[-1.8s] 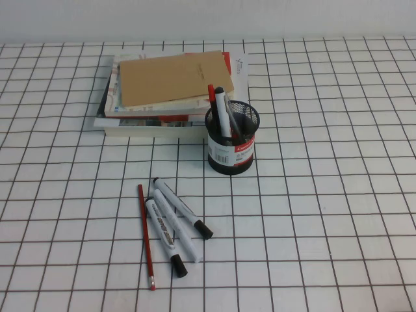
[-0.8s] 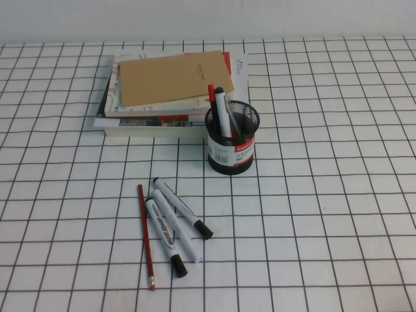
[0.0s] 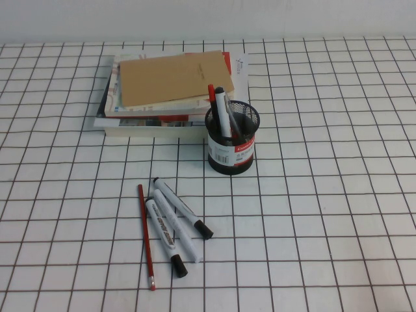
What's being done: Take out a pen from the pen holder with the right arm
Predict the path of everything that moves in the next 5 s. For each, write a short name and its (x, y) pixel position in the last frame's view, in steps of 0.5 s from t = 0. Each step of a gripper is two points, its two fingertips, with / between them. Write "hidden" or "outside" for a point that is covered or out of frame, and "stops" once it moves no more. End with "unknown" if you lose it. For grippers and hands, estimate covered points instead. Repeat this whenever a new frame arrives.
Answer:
white marker with black cap: (225, 125) (225, 125) (225, 125) (225, 125) (225, 125) (225, 125) hidden hidden (226, 123) (227, 122) (232, 109)
black robot gripper: outside outside (402, 195)/(404, 185) (283, 166)/(286, 152) (225, 144)/(234, 123) (210, 138)/(223, 113) (203, 139)/(219, 114) (200, 137)/(217, 114) (203, 136)/(215, 119) (205, 133)/(212, 124) (205, 111)/(211, 105)

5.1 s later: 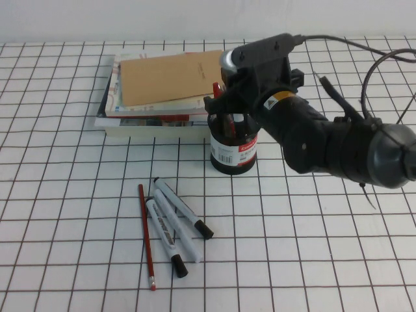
white marker with black cap: (233, 106) (231, 153) (226, 192) (213, 196) (199, 201) (195, 201) (194, 200) stops
black robot gripper: (205, 106)/(211, 99) (199, 133)/(199, 123) (191, 158)/(185, 144) (175, 169)/(169, 158) (158, 180)/(152, 172) (154, 182)/(147, 174) (147, 175)/(140, 166) (161, 163)/(152, 149) (287, 228)/(261, 189) (388, 279)/(360, 222) (415, 287)/(398, 228)

